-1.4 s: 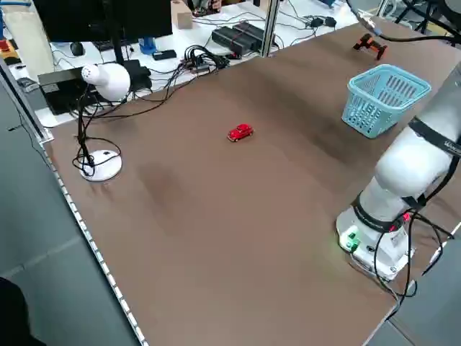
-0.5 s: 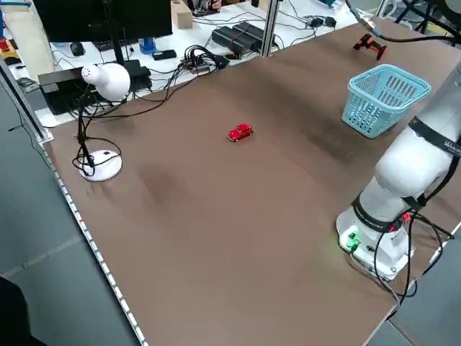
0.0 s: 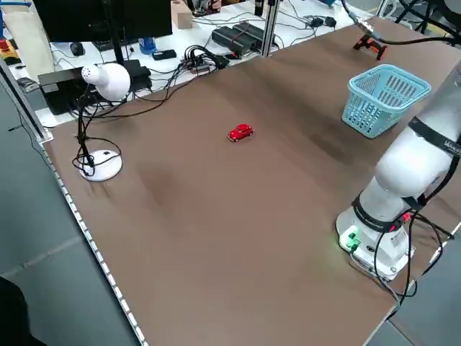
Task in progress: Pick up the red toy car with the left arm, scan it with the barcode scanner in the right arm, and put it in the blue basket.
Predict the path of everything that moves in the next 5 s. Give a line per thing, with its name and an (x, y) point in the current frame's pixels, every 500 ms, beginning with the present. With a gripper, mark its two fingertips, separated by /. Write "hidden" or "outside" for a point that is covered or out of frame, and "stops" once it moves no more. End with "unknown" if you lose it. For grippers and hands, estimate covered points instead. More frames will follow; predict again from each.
red toy car: (241, 133) (241, 133) (241, 133) (241, 133) (241, 133) (241, 133) (243, 127) (249, 112) (267, 88) (294, 67) (312, 58)
robot's left gripper: (272, 5)/(260, 14) (255, 37)/(257, 50) (242, 82)/(250, 94) (236, 109)/(248, 121) (236, 124)/(248, 137) (237, 127)/(248, 139) (238, 130)/(244, 137) (246, 109)/(251, 116) (264, 86)/(269, 92) (288, 62)/(295, 67) (313, 53)/(320, 57)
robot's right gripper: outside (397, 6)/(389, 8) (386, 20)/(378, 22) (379, 32)/(371, 35) (376, 39)/(368, 42) (373, 44)/(365, 47) (372, 46)/(366, 48) (371, 48)/(368, 50) (372, 49)/(369, 51) (372, 46)/(369, 47) (370, 36)/(368, 35)

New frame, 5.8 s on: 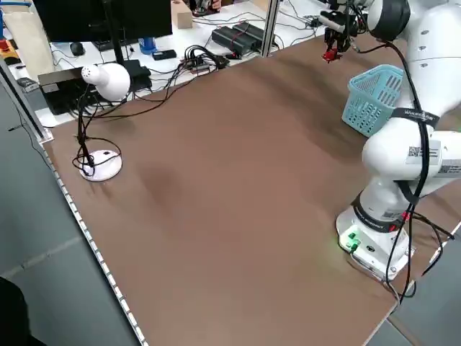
red toy car: (333, 54) (337, 49) (339, 46) (340, 46) (348, 49) (368, 58) (388, 68) (393, 78) (389, 88) (385, 98) (381, 103)
robot's left gripper: (328, 54)/(334, 59) (330, 46)/(337, 51) (335, 46)/(341, 51) (335, 45)/(342, 50) (336, 44)/(343, 49) (351, 45)/(359, 48) (383, 58)/(392, 62) (391, 85)/(398, 89) (382, 97)/(388, 101) (378, 99)/(384, 103) (378, 102)/(384, 107)
robot's right gripper: (371, 33)/(372, 30) (373, 37)/(375, 32) (372, 39)/(375, 35) (372, 43)/(375, 38) (374, 43)/(377, 39) (385, 18)/(385, 16) (389, 6)/(387, 6) (380, 15)/(378, 16) (375, 33)/(372, 34) (375, 45)/(373, 46) (374, 51)/(371, 52)

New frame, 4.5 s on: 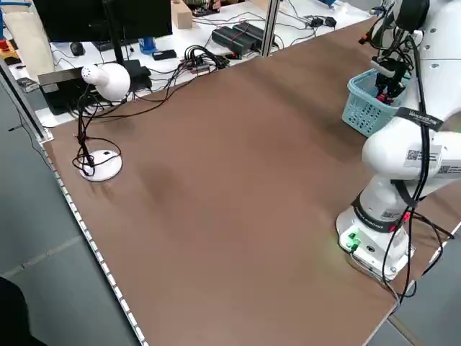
red toy car: (385, 98) (381, 103) (377, 107) (376, 109) stops
robot's left gripper: (378, 99)/(384, 103) (378, 102)/(384, 107) (375, 105)/(381, 110) (375, 105)/(381, 110) (375, 105)/(381, 110) (375, 105)/(381, 110) (375, 105)/(381, 110) (375, 104)/(382, 110) (377, 102)/(384, 108) (388, 76)/(397, 83) (376, 44)/(386, 55)
robot's right gripper: (375, 45)/(373, 46) (374, 51)/(371, 52) (375, 48)/(370, 49) (379, 29)/(371, 32) outside outside outside outside outside outside outside

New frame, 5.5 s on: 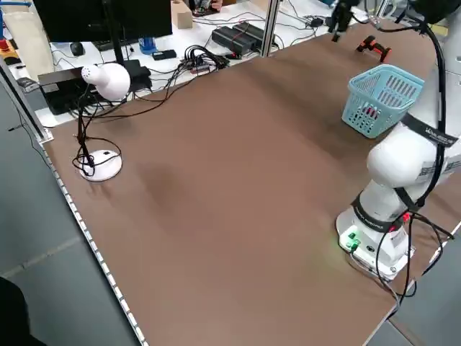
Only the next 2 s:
robot's left gripper: (331, 32)/(335, 41) (304, 15)/(299, 24) (294, 1)/(278, 9) (283, 4)/(262, 10) outside/(254, 3)

